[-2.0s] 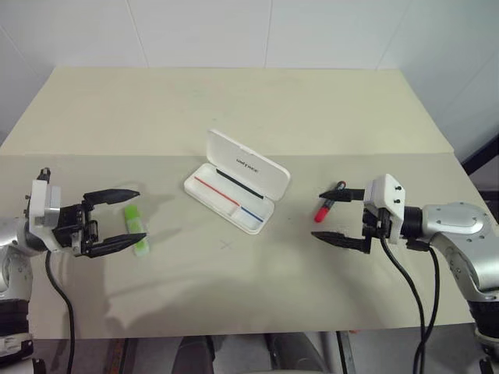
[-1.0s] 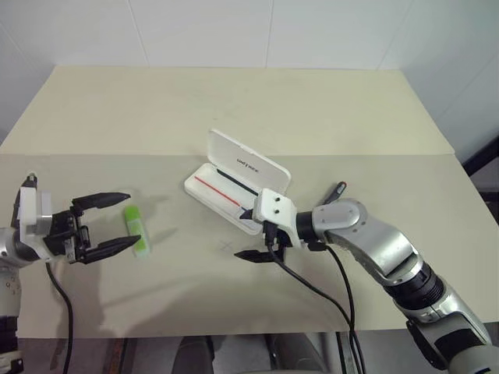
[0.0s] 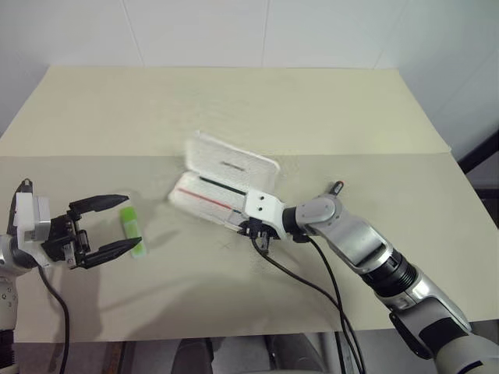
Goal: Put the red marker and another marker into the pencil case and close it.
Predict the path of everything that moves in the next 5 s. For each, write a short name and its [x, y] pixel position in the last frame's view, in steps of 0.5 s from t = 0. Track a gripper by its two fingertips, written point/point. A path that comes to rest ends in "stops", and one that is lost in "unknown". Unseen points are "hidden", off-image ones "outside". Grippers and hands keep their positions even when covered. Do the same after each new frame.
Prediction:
white pencil case: [224, 184] [224, 197] [244, 222] [242, 227] [238, 230] stops
red-capped black marker: [329, 202] [325, 202] [325, 202] [325, 202] [325, 202] [325, 202] [325, 202] [325, 202] [325, 201] [322, 198] [321, 189]
green highlighter: [136, 231] [130, 235] [130, 235] [130, 235] [130, 235] [133, 233] [133, 233] [133, 233] [129, 239] stops
left gripper: [129, 198]/[142, 238] [133, 194]/[147, 235] [136, 196]/[147, 238] [141, 197]/[150, 238] [146, 197]/[154, 239] [154, 193]/[161, 235] [159, 193]/[167, 235] [158, 204]/[167, 245] [156, 210]/[167, 251] [152, 211]/[166, 252] [154, 205]/[167, 246]
right gripper: [239, 224]/[237, 232] [253, 235]/[251, 242] [278, 252]/[280, 258] [275, 249]/[280, 268] [270, 243]/[281, 278] [281, 228]/[289, 269] [321, 189]/[327, 225] [315, 190]/[329, 221] [303, 196]/[318, 223] [302, 198]/[312, 216] [302, 188]/[307, 199]

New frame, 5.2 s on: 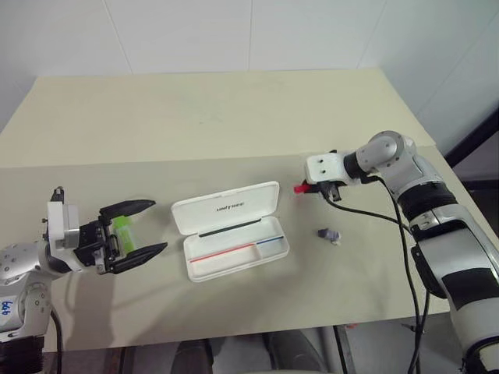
white pencil case: [238, 231] [238, 231] [238, 231] [238, 231] [238, 231] [238, 231] [238, 231] [238, 231] [242, 231] [248, 231] [248, 231]
red-capped black marker: [320, 185] [301, 141] [275, 174] [268, 231] [256, 236] [245, 241] [239, 243] [239, 241] [244, 240] [249, 239] [249, 239]
green highlighter: [126, 241] [127, 239] [129, 236] [129, 236] [129, 236] [129, 236] [129, 236] [129, 236] [136, 232] [143, 229] [141, 225]
left gripper: [155, 203]/[168, 244] [162, 198]/[171, 239] [165, 199]/[174, 241] [166, 200]/[174, 242] [166, 201]/[175, 242] [166, 202]/[176, 243] [162, 202]/[176, 239] [152, 201]/[176, 229] [127, 206]/[162, 214] [122, 218]/[160, 218] [129, 218]/[152, 218]
right gripper: [302, 184]/[305, 192] [285, 131]/[283, 143] [256, 161]/[254, 176] [242, 225]/[244, 240] [234, 226]/[237, 248] [225, 227]/[230, 256] [228, 225]/[236, 262] [248, 219]/[260, 265] [269, 214]/[282, 262] [280, 213]/[295, 261] [282, 209]/[295, 257]

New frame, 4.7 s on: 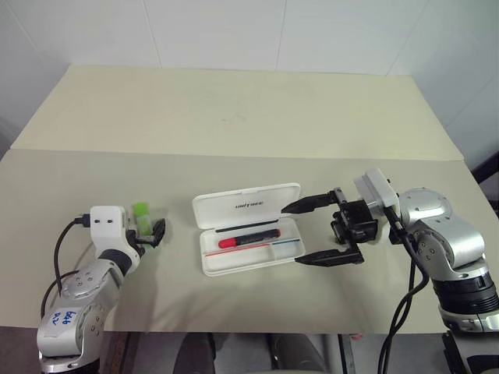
green highlighter: [144, 228] [141, 217] [151, 180] [190, 153] [238, 201] [249, 245] [241, 251] [240, 250] [241, 253] stops
left gripper: [125, 219]/[164, 219] [133, 211]/[150, 210] [148, 175]/[165, 178] [188, 146]/[202, 159] [243, 191]/[250, 211] [254, 234]/[260, 253] [247, 240]/[252, 257] [246, 239]/[251, 256] [246, 240]/[253, 261] [249, 228]/[257, 267] [249, 204]/[254, 253]
right gripper: [281, 211]/[295, 259] [283, 207]/[295, 255] [288, 199]/[297, 246] [299, 192]/[304, 237] [319, 194]/[322, 237] [333, 198]/[333, 239] [334, 199]/[333, 239] [334, 198]/[332, 237] [334, 198]/[331, 237] [338, 202]/[335, 240] [349, 218]/[346, 250]

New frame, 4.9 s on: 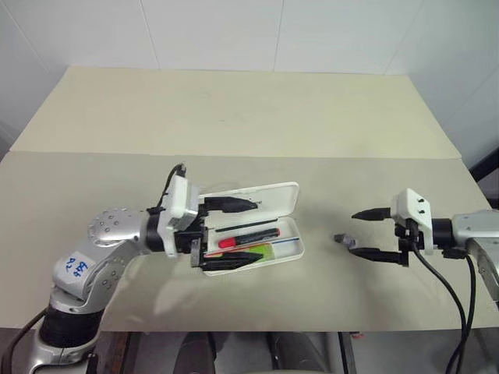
white pencil case: [248, 231] [248, 231] [248, 231] [248, 231] [248, 231] [248, 231] [248, 231] [248, 231] [248, 231] [249, 233] [251, 241]
small gray correction tape: [346, 242] [346, 242] [345, 235] [310, 224] [292, 239] [282, 249] stops
left gripper: [258, 206]/[264, 256] [212, 197]/[218, 244] [204, 193]/[211, 242] [198, 192]/[205, 240] [198, 195]/[206, 242] [197, 193]/[206, 240] [192, 175]/[204, 219] [187, 161]/[198, 190] [195, 166]/[198, 175] [212, 188]/[214, 191] [233, 229]/[233, 233]
right gripper: [351, 217]/[349, 250] [343, 225]/[338, 248] [342, 228]/[339, 237] [307, 218]/[304, 230] [290, 232]/[288, 244] [279, 238]/[280, 255] [287, 221]/[294, 256] [295, 207]/[303, 251] [314, 188]/[318, 229] [336, 175]/[337, 214] [344, 183]/[347, 224]

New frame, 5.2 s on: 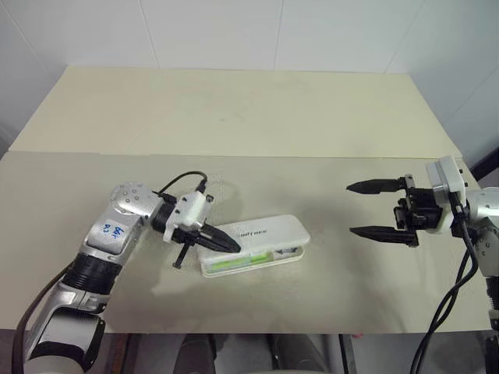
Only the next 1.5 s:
left gripper: [240, 247]/[239, 251] [237, 249]/[236, 252] [243, 234]/[242, 242] [218, 209]/[217, 235]
right gripper: [346, 188]/[349, 229] [342, 189]/[346, 231] [340, 186]/[344, 228] [335, 185]/[338, 226]

